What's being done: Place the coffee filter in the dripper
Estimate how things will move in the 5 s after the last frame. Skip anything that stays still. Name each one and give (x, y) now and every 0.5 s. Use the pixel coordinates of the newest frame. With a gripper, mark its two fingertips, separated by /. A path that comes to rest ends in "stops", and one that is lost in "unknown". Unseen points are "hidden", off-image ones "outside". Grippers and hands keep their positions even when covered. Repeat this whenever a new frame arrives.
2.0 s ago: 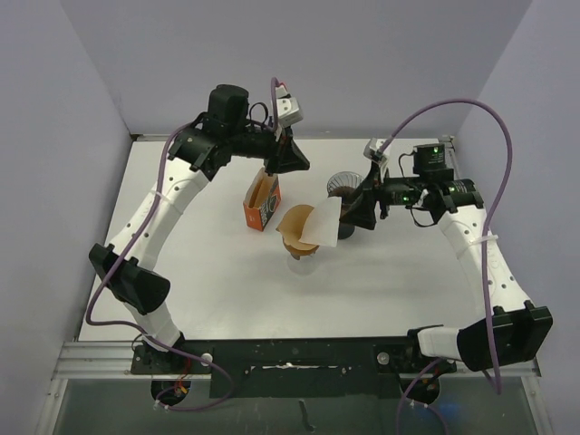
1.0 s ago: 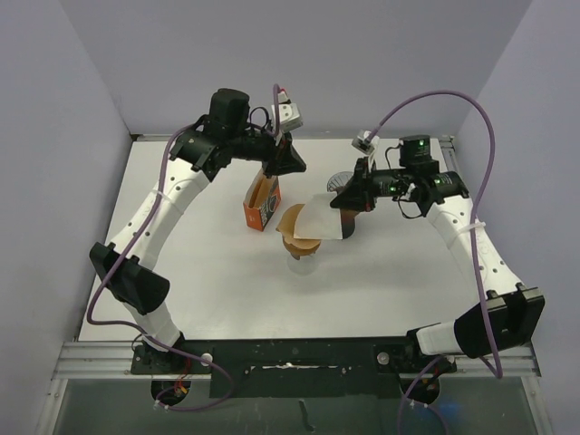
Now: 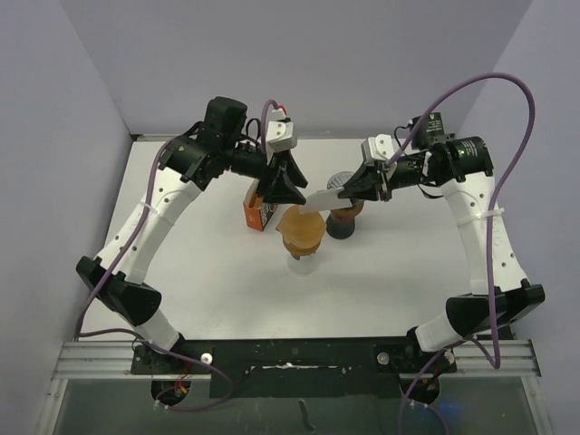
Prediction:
white paper coffee filter: (326, 200) (320, 210) (317, 217) (317, 217) (317, 217) (317, 218) (318, 216) (321, 210) (322, 197) (314, 157) (315, 146)
robot's left gripper: (307, 187)/(306, 199) (316, 194)/(315, 203) (313, 191)/(312, 200) (311, 192)/(310, 203) (309, 198)/(307, 210) (309, 198)/(307, 210) (309, 204)/(307, 214) (308, 210)/(308, 212) (313, 207)/(313, 207) (300, 148)/(300, 148) (314, 148)/(314, 148)
robot's right gripper: (336, 194)/(336, 194) (326, 207)/(326, 207) (328, 210)/(328, 210) (328, 210)/(328, 210) (328, 210)/(328, 210) (328, 210)/(328, 210) (329, 209)/(329, 209) (334, 202)/(334, 202) (336, 200)/(335, 194) (341, 160)/(354, 139) (314, 147)/(332, 131)

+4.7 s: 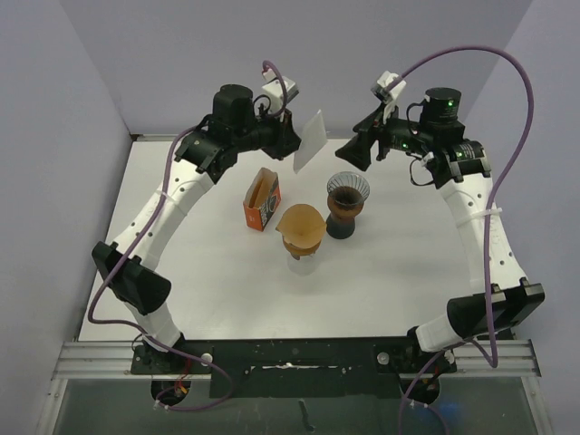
white paper coffee filter: (310, 141) (317, 149) (320, 150) (320, 149) (320, 148) (321, 149) (322, 149) (324, 156) stops
robot's left gripper: (303, 143)/(303, 143) (316, 149)/(316, 149) (317, 150)/(317, 150) (317, 150)/(317, 150) (314, 148)/(314, 148) (312, 147)/(312, 147) (312, 146)/(312, 146) (318, 149)/(318, 149) (314, 149)/(314, 149) (310, 147)/(310, 147) (309, 146)/(309, 146)
robot's right gripper: (336, 151)/(351, 130) (315, 144)/(334, 129) (317, 144)/(337, 134) (322, 141)/(341, 133) (327, 140)/(347, 133) (328, 145)/(350, 139) (328, 148)/(348, 143) (328, 148)/(336, 146) (331, 146)/(333, 145) (333, 146)/(339, 145) (332, 149)/(342, 146)

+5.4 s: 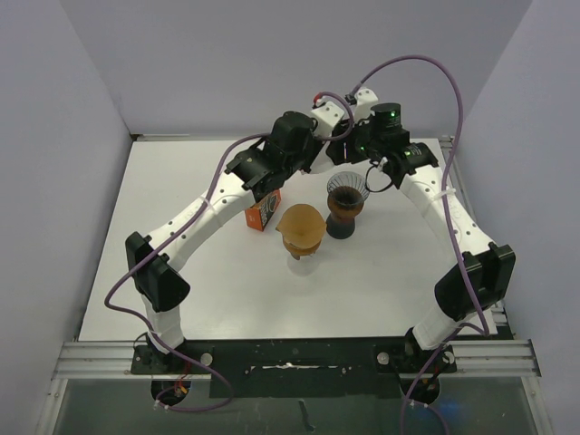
white paper coffee filter: (322, 155) (319, 154) (328, 164) (341, 171) (343, 178) (350, 183) stops
robot's left gripper: (308, 146)/(308, 146) (309, 147)/(309, 147) (324, 159)/(324, 159) (336, 169)/(336, 169) (336, 178)/(336, 178) (338, 178)/(340, 183) (333, 175)/(340, 185) (325, 174)/(334, 184) (324, 173)/(334, 184) (321, 173)/(332, 183) (318, 172)/(330, 182)
robot's right gripper: (328, 151)/(344, 146) (341, 157)/(359, 149) (380, 166)/(400, 154) (390, 177)/(410, 169) (388, 180)/(407, 173) (387, 181)/(405, 174) (380, 182)/(400, 177) (371, 178)/(390, 172) (367, 180)/(385, 175) (365, 182)/(381, 178) (363, 185)/(378, 181)

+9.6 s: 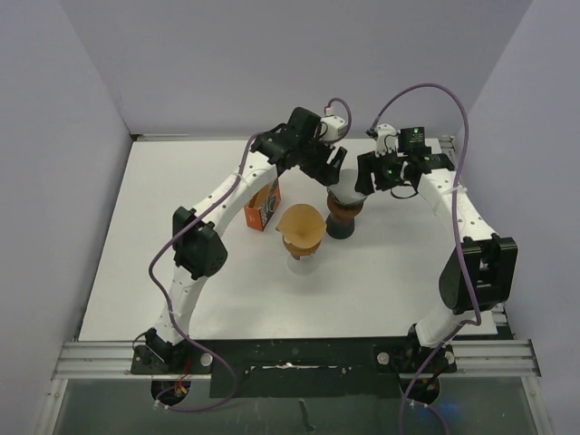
robot's left gripper: (320, 168)/(336, 179) (319, 177)/(334, 188) (321, 173)/(336, 184) (324, 172)/(339, 183) (320, 155)/(334, 167) (277, 121)/(295, 134) (212, 125)/(242, 135) (152, 131)/(184, 130) (146, 149)/(177, 149) (156, 161)/(187, 165) (156, 161)/(188, 167)
robot's right gripper: (358, 188)/(373, 182) (354, 190)/(371, 183) (354, 189)/(370, 183) (352, 187)/(369, 180) (362, 173)/(381, 166) (407, 151)/(434, 146) (427, 152)/(459, 150) (439, 153)/(474, 149) (437, 168)/(473, 165) (434, 172)/(470, 169) (442, 173)/(481, 169)

